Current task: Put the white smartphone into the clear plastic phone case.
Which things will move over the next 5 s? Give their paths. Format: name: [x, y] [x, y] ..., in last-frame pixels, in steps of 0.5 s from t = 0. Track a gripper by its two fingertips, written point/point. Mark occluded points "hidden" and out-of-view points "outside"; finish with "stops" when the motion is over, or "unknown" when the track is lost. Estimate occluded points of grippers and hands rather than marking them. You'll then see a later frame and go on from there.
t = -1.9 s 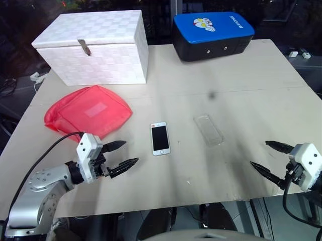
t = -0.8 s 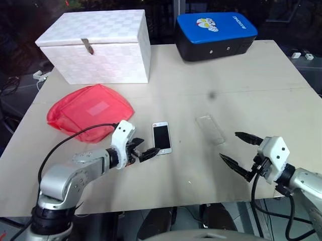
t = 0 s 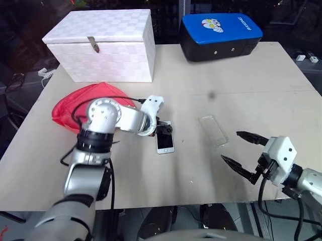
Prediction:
white smartphone: [165, 137] [165, 137] [171, 142] [178, 147] [178, 136] [188, 135] [203, 146] [210, 151] [212, 152] [212, 152] [208, 152]
clear plastic phone case: [213, 131] [213, 131] [212, 131] [211, 131] [209, 131] [209, 131] [209, 131] [209, 130] [211, 131] [212, 131] [179, 128]
left gripper: [155, 130]/[172, 130] [156, 133]/[174, 133] [166, 134]/[180, 142] [175, 135]/[187, 150] [173, 128]/[187, 134] [184, 126]/[198, 133] [201, 137]/[212, 151] [207, 139]/[214, 159] [205, 123]/[204, 143] [206, 127]/[206, 134] [178, 130]/[178, 134]
right gripper: [236, 133]/[221, 155] [236, 132]/[219, 153] [238, 134]/[220, 155] [239, 136]/[221, 156] [240, 137]/[223, 157] [241, 138]/[223, 158] [255, 142]/[236, 161] [257, 146]/[238, 165] [255, 150]/[236, 171] [256, 155]/[235, 177] [243, 147]/[224, 168]

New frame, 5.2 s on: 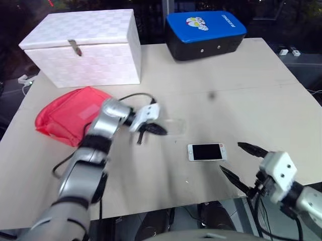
white smartphone: [207, 152] [210, 153] [212, 153] [217, 152] [226, 148] [226, 139] [223, 137] hidden [209, 134] [214, 134] [218, 139]
clear plastic phone case: [167, 127] [163, 135] [162, 138] [164, 137] [165, 137] [158, 138] [156, 139] [158, 139] [157, 139] [160, 138] [160, 138]
left gripper: [167, 132]/[167, 134] [163, 140]/[164, 150] [163, 141]/[166, 159] [162, 142]/[167, 163] [165, 139]/[171, 163] [169, 135]/[175, 159] [164, 135]/[171, 158] [159, 134]/[168, 157] [154, 134]/[163, 157] [149, 138]/[158, 160] [160, 138]/[164, 152]
right gripper: [237, 143]/[219, 165] [225, 142]/[217, 165] [216, 144]/[217, 166] [222, 145]/[219, 165] [232, 145]/[223, 159] [234, 137]/[220, 149] [224, 143]/[211, 156] [188, 136]/[183, 157] [203, 127]/[205, 148] [207, 124]/[211, 143] [213, 130]/[213, 149]

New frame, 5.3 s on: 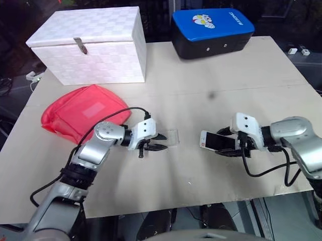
white smartphone: [220, 143] [224, 142] [224, 141] [202, 142] [203, 145] [202, 144] [200, 144] [199, 141] stops
clear plastic phone case: [160, 139] [181, 141] [198, 145] [199, 144] [197, 144] [195, 144] [194, 144] [194, 140] stops
left gripper: [167, 139]/[168, 147] [186, 143]/[187, 151] [197, 136]/[199, 153] [159, 143]/[163, 160] [156, 142]/[161, 159] [159, 141]/[164, 158] stops
right gripper: [216, 133]/[215, 152] [220, 132]/[218, 152] [219, 131]/[218, 151] [199, 133]/[199, 151] [200, 136]/[201, 154] [199, 135]/[199, 153] [198, 135]/[197, 152] [198, 128]/[196, 141] [194, 136]/[193, 140] [191, 143]/[191, 146] [188, 150]/[189, 152]

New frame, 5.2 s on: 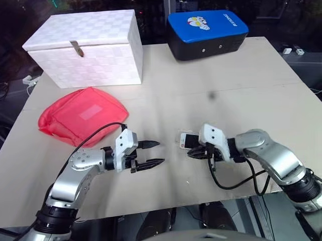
left gripper: [160, 143]/[165, 160] [159, 145]/[164, 161] [159, 146]/[164, 162] [158, 146]/[163, 162] [159, 143]/[164, 158] [164, 137]/[169, 148] [180, 139]/[180, 140] [180, 139]/[180, 141] [179, 134]/[179, 136] [177, 133]/[177, 135] [176, 138]/[176, 140]
right gripper: [187, 153]/[188, 155] [189, 151]/[189, 153] [187, 144]/[188, 146] [184, 135]/[185, 138] [184, 134]/[185, 137] [185, 132]/[186, 134] [194, 145]/[194, 147] [191, 141]/[191, 143] [190, 136]/[190, 138] stops

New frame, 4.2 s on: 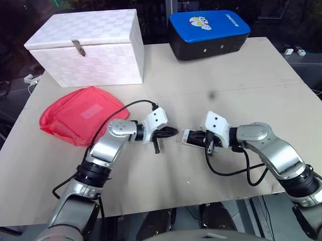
white smartphone: [200, 141] [200, 141] [200, 141] [200, 142] [201, 142] [203, 142] [204, 142] [201, 140] [198, 138] [198, 135] [198, 133]
left gripper: [178, 131]/[178, 133] [177, 135]/[177, 137] [176, 140]/[175, 142] [165, 144]/[165, 146] [160, 147]/[160, 149] [165, 145]/[165, 147] [173, 142]/[173, 143] [177, 139]/[177, 141] stops
right gripper: [190, 134]/[190, 136] [191, 136]/[191, 138] [192, 138]/[192, 140] [188, 141]/[188, 143] [186, 142]/[186, 144] [196, 138]/[196, 140] [214, 138]/[214, 140] [220, 143]/[220, 145] [216, 147]/[216, 149] [210, 143]/[211, 145] [203, 137]/[203, 139]

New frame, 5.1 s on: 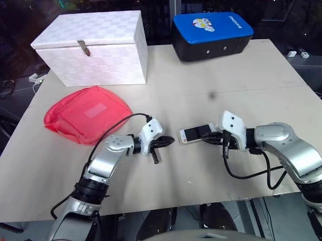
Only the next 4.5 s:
white smartphone: [198, 133] [198, 134] [198, 134] [200, 133] [193, 135] [182, 139] [179, 141] stops
clear plastic phone case: [195, 135] [195, 135] [194, 135] [196, 135] [191, 136] [181, 140] [179, 142] stops
left gripper: [175, 139]/[175, 141] [174, 140]/[174, 141] [174, 139]/[174, 141] [179, 138]/[179, 140] [174, 137]/[174, 138] [162, 140]/[162, 142] [172, 140]/[172, 142] [175, 140]/[175, 142] [174, 142]/[174, 144] [176, 141]/[176, 143]
right gripper: [201, 137]/[201, 139] [186, 138]/[186, 140] [182, 139]/[182, 141] [214, 127]/[214, 129] [211, 132]/[211, 134] [203, 136]/[203, 138] [195, 133]/[195, 135] [193, 136]/[193, 138] [193, 138]/[193, 140] [192, 143]/[192, 145]

